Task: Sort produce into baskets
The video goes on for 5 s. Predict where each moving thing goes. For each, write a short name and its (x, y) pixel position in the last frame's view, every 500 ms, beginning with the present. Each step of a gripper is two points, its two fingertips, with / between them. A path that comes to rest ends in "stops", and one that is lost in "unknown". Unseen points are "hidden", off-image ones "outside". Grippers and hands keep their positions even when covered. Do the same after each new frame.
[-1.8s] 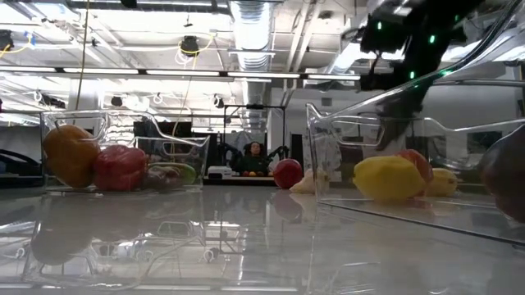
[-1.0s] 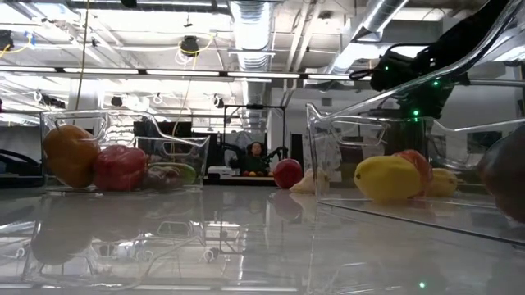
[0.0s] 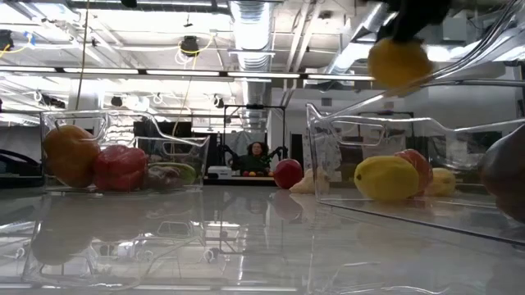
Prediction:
golden-yellow lemon: (399, 64) (439, 116) (478, 167) (477, 179) stops
yellow lemon: (439, 182) (439, 182) (439, 182) (439, 182) (439, 182) (428, 166) (415, 148) (420, 161) (425, 174) (424, 179) (421, 180)
yellow lemon: (386, 179) (385, 178) (383, 178) (381, 178) (381, 178) (381, 178) (379, 178) (372, 177) (365, 177) stops
robot's right gripper: (393, 46)/(382, 68) (407, 47)/(392, 73) (411, 118)/(411, 115) (426, 171)/(437, 163) (441, 186)/(454, 180) (441, 185)/(450, 182) (392, 84)/(393, 95) (425, 48)/(411, 73) (400, 108)/(401, 115) (426, 162)/(428, 161) (407, 168)/(412, 169)

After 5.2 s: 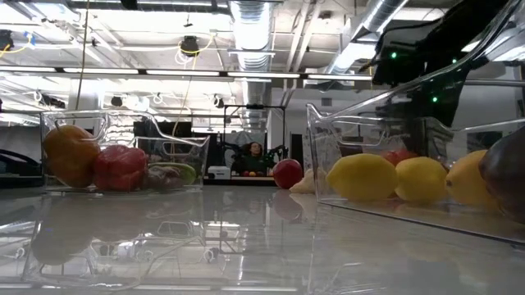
robot's right gripper: (409, 185)/(415, 183) (388, 187)/(394, 186) (383, 184)/(385, 184) (370, 170)/(371, 170) (376, 170)/(381, 172) (377, 179)/(383, 182) (387, 187)/(391, 189) (370, 176)/(370, 176) (334, 137)/(337, 142) (318, 147)/(326, 157) (304, 182)/(310, 184)

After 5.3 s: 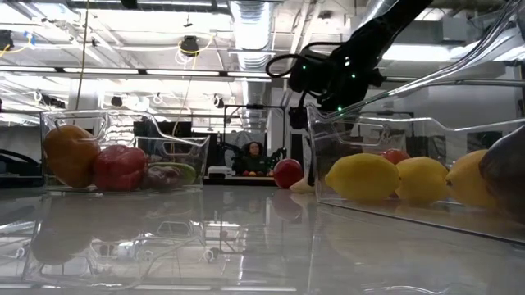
white garlic bulb: (312, 182) (261, 148) (211, 114) (169, 101) (152, 150) (148, 159) stops
smooth red tomato: (288, 174) (288, 174) (288, 174) (288, 174) (288, 174) (288, 174) (293, 174) (300, 174) (306, 175) (312, 154) (311, 95)
robot's right gripper: (310, 186)/(315, 185) (270, 147)/(275, 150) (209, 70)/(214, 79) (158, 92)/(166, 101) (206, 108)/(216, 115) (254, 154)/(267, 150) (270, 153)/(285, 151) (275, 171)/(291, 169) (287, 181)/(301, 177) (290, 162)/(301, 160) (297, 90)/(302, 101)

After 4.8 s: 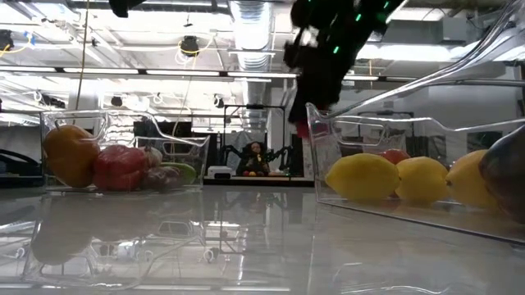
smooth red tomato: (313, 123) (309, 54) (276, 69) (423, 65) (426, 152) (427, 171) stops
robot's right gripper: (290, 124)/(298, 128) (281, 42)/(282, 61) (251, 42)/(242, 64) (397, 66)/(380, 91) (409, 78)/(392, 100) (386, 101)/(396, 113) (373, 146)/(382, 155) (378, 172)/(382, 164) (363, 169)/(369, 160) (328, 165)/(343, 160) (331, 185)/(346, 180)

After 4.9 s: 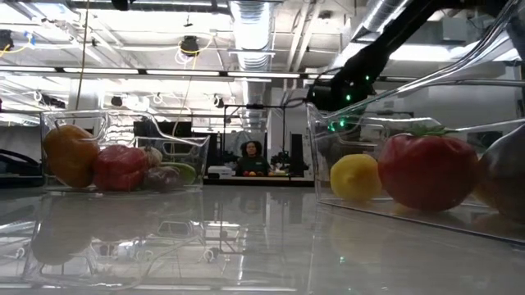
small red cherry tomato: hidden hidden hidden (212, 85) (174, 115) (169, 152) (171, 159) stops
robot's right gripper: (330, 181)/(344, 177) (338, 188)/(349, 184) (325, 183)/(329, 182) (218, 107)/(223, 112) (161, 100)/(168, 105) (209, 116)/(219, 120) (320, 142)/(326, 138) (394, 160)/(402, 153) (413, 180)/(418, 161) (419, 192)/(422, 173) (387, 96)/(389, 105)

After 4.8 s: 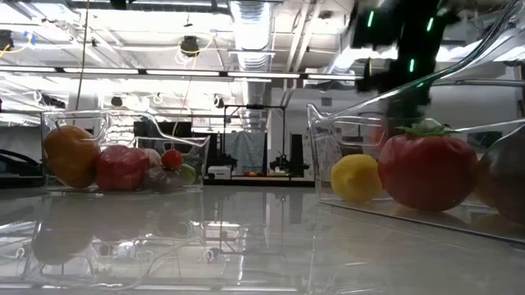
golden-yellow lemon: (484, 179) (484, 179) (484, 179) (484, 179) (484, 179) (484, 179) hidden hidden hidden (497, 179) (497, 179)
smooth red tomato: (427, 171) (424, 170) (420, 169) (429, 170) (428, 170) (430, 169) (437, 168) (440, 168) (439, 169) stops
ribbed orange-red tomato: (395, 143) (419, 135) (443, 128) (437, 136) (436, 137) (435, 141) (431, 149) (387, 127) (281, 62) (188, 25) (161, 90)
robot's right gripper: (393, 155)/(400, 148) (396, 27)/(386, 57) (412, 33)/(397, 74) (386, 101)/(392, 106) (433, 37)/(407, 69) (462, 110)/(413, 121) (468, 173)/(416, 157) (452, 161)/(414, 150) (298, 33)/(284, 39) (187, 25)/(196, 36) (157, 78)/(173, 83)

